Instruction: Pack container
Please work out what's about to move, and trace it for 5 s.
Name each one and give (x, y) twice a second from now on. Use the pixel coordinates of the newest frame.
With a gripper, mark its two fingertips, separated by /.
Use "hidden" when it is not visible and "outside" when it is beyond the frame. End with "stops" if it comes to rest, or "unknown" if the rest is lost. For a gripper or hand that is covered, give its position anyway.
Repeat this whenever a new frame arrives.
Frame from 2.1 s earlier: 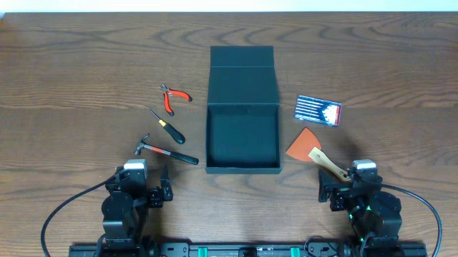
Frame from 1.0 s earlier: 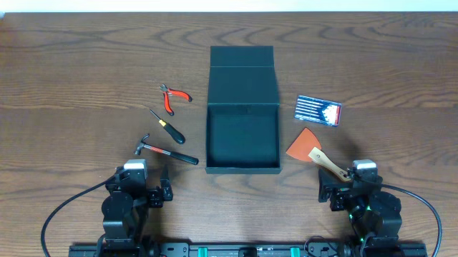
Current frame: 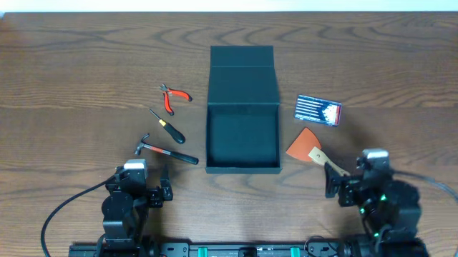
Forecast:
orange scraper with wooden handle: (315, 153) (315, 153) (315, 153) (315, 153) (315, 153) (315, 153) (316, 152) (314, 153) (310, 154) (304, 151) (292, 138)
robot's right gripper: (326, 165)/(364, 162) (323, 170)/(360, 164) (327, 162)/(364, 154) (321, 148)/(355, 136) (312, 155)/(342, 148) (306, 164)/(334, 155) (311, 165)/(334, 157) (316, 164)/(327, 160) (314, 165)/(319, 163) (315, 166)/(320, 164) (308, 151)/(313, 148)

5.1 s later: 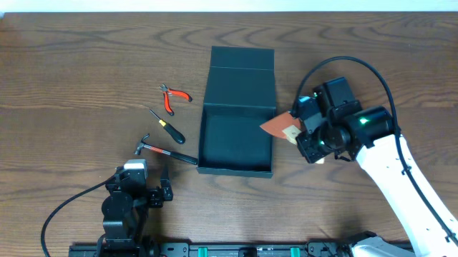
orange scraper with wooden handle: (290, 135) (262, 133) (234, 131) (236, 139) (242, 141) stops
robot's right gripper: (302, 148)/(307, 146) (274, 138)/(279, 135) (245, 143)/(249, 140) (245, 153)/(249, 149) (251, 154)/(263, 143) (242, 150)/(258, 135) (285, 96)/(290, 92) (336, 84)/(336, 84) (334, 96)/(334, 96) stops

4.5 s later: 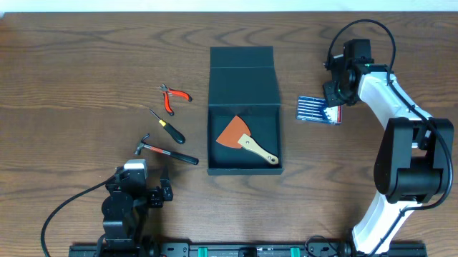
blue precision screwdriver case: (320, 111) (317, 115) (314, 120) (309, 124) stops
robot's right gripper: (335, 96)/(335, 96) (333, 99)/(333, 99) (334, 118)/(334, 118) (326, 126)/(326, 126) (313, 115)/(345, 103) (303, 126)/(328, 110) (299, 130)/(324, 114) (298, 130)/(324, 116) (297, 135)/(322, 122) (299, 137)/(319, 126) (300, 136)/(318, 127)

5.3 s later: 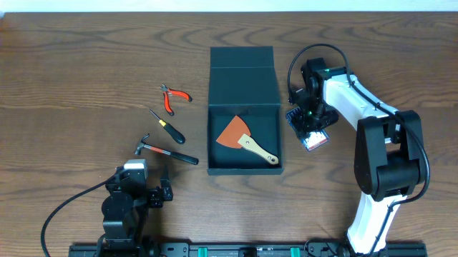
blue precision screwdriver case: (308, 127) (309, 117) (310, 96) (280, 97) (250, 115) (244, 128) (245, 139) (247, 146) stops
robot's right gripper: (301, 137)/(318, 128) (301, 124)/(319, 115) (302, 106)/(321, 96) (278, 104)/(295, 90) (243, 130)/(257, 112) (244, 151)/(256, 134) (242, 160)/(260, 135) (239, 151)/(259, 123) (289, 154)/(324, 121) (317, 199)/(355, 173) (318, 201)/(355, 176)

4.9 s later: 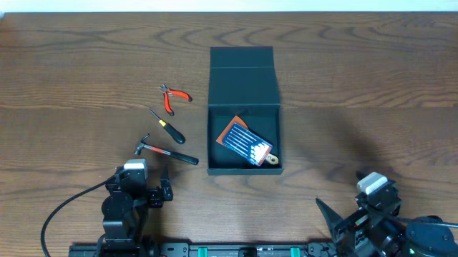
small claw hammer: (165, 151) (165, 151) (165, 151) (165, 151) (165, 151) (165, 151) (165, 151) (164, 156) (164, 152) (159, 133) (211, 109)
black and yellow screwdriver: (168, 127) (168, 127) (168, 127) (168, 127) (168, 127) (177, 120) (179, 116) (180, 116) (180, 116) (180, 116) hidden
robot's left gripper: (128, 166)/(166, 168) (128, 166)/(166, 168) (113, 134)/(155, 132) (130, 126)/(158, 105) (146, 148)/(163, 120) (156, 160)/(170, 133) (161, 159)/(168, 145) (164, 156)/(165, 154) (164, 151)/(165, 150) (163, 130)/(163, 130) (223, 106)/(224, 105)

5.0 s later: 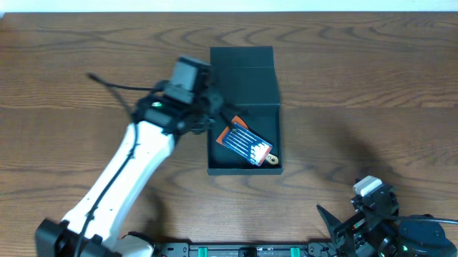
blue precision screwdriver case: (248, 144) (245, 141) (240, 138) stops
small claw hammer: (211, 109) (235, 128) (240, 137) stops
robot's left gripper: (223, 106)/(224, 105) (252, 134)/(253, 133) (243, 136)/(244, 135) (240, 138)/(245, 132) (226, 125)/(245, 100) (165, 113)/(174, 78) (180, 117)/(184, 84) (189, 124)/(193, 93) (192, 128)/(196, 99) (194, 126)/(197, 106) (197, 121)/(198, 112)

